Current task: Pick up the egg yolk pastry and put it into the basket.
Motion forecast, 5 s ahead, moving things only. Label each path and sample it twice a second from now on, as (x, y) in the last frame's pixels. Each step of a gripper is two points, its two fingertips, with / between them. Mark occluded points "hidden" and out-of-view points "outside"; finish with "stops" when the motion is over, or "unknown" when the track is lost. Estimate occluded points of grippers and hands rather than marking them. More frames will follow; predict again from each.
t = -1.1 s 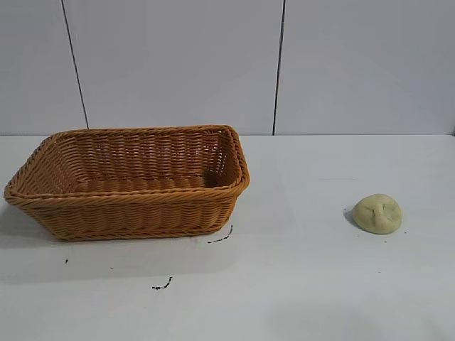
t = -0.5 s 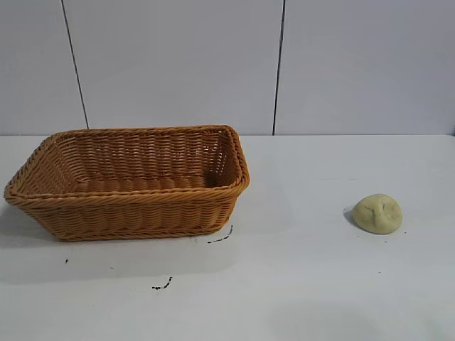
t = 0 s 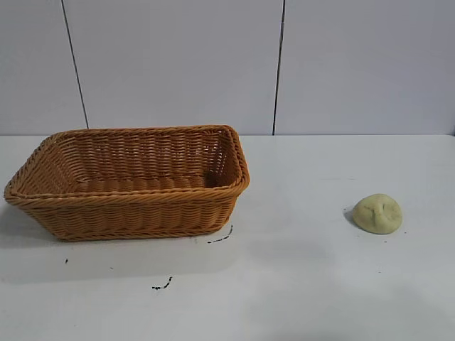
pale yellow egg yolk pastry: (378, 214) (378, 214) (378, 214) (378, 214) (378, 214) (378, 213) (379, 211) (382, 157) (356, 74) (240, 84) (154, 142)
robot's right gripper: outside (420, 108)/outside (370, 118)/(412, 116) (358, 170)/(398, 168) (349, 205)/(387, 202) (353, 206)/(383, 204) (365, 200)/(374, 200) (370, 82)/(379, 82) (296, 60)/(306, 59) (154, 101)/(164, 98) (129, 173)/(139, 169)

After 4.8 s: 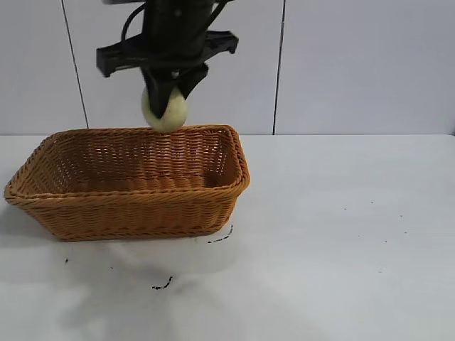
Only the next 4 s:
pale yellow egg yolk pastry: (164, 109) (144, 178) (141, 190) stops
robot's right gripper: (128, 143)/(138, 140) (114, 177)/(147, 167) (133, 106)/(175, 99) (281, 87)/(317, 83) (351, 77)/(389, 78) (399, 60)/(446, 63) outside outside outside

